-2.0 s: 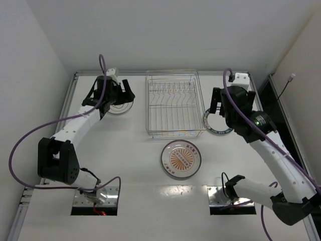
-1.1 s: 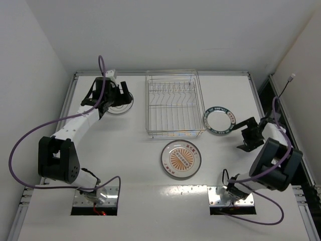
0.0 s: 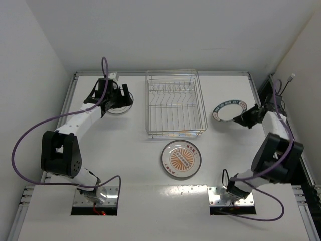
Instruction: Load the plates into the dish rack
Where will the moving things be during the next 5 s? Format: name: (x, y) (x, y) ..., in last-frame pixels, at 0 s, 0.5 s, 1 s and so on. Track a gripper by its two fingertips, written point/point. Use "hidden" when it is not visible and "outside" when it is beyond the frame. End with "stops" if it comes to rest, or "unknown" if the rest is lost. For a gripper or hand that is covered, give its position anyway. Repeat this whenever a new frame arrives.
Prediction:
green-rimmed plate: (230, 111) (225, 81) (199, 77) (193, 86) (191, 90) stops
white plate with thin dark rim: (119, 101) (119, 101) (119, 101) (119, 101) (119, 101) (119, 101) (123, 99) (127, 98) (131, 87) (134, 84) (145, 90)
left gripper: (125, 84)/(133, 101) (125, 84)/(131, 102) (124, 85)/(130, 103) (123, 86)/(129, 104) (113, 87)/(122, 103) (100, 95)/(114, 106) (115, 106)/(117, 109) (115, 103)/(116, 105) (116, 94)/(117, 96) (118, 93)/(119, 95) (129, 97)/(130, 99)
right gripper: (233, 118)/(234, 120) (229, 93)/(230, 95) (201, 86)/(203, 87) (191, 90)/(193, 91) (188, 90)/(193, 93) (189, 74)/(202, 82) (186, 73)/(202, 83) (183, 74)/(200, 83) (171, 82)/(189, 89) (162, 96)/(178, 103) (152, 98)/(163, 102)

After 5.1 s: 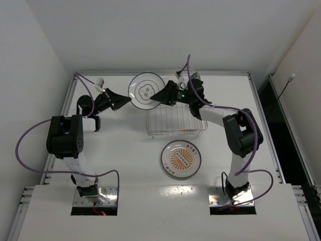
white plate with thin dark rim: (147, 91) (167, 91) (190, 88) (190, 88) (191, 88) stops
orange sunburst plate: (181, 159) (181, 159) (181, 159) (181, 159) (181, 159) (181, 159) (181, 159) (180, 156) (184, 150) (196, 144) (214, 90)
left gripper: (130, 98)/(131, 100) (127, 93)/(135, 100) (114, 84)/(132, 98) (115, 85)/(133, 100) (115, 85)/(133, 100) (115, 85)/(133, 100) (115, 85)/(133, 100) (114, 85)/(132, 100) (112, 84)/(131, 99) stops
right gripper: (150, 98)/(161, 102) (168, 98)/(170, 99) (188, 96)/(191, 97) (188, 95)/(190, 96) (197, 105)/(205, 108) (208, 123)/(222, 128) (197, 159)/(208, 169) (195, 158)/(200, 167) (200, 153)/(202, 156) (212, 143)/(214, 145) (226, 97)/(227, 100)

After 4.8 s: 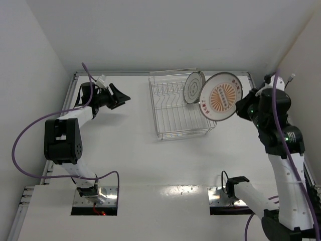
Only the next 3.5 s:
orange sunburst plate: (221, 96) (198, 76) (189, 80) (191, 80) (192, 80) (190, 82) (185, 87) (187, 88)
right gripper: (236, 104)/(237, 108) (204, 80)/(206, 82) (190, 85)/(193, 86) (190, 87)/(193, 88) (191, 88)/(194, 89) (189, 89)/(192, 90) (183, 93)/(186, 94) (179, 82)/(203, 79)

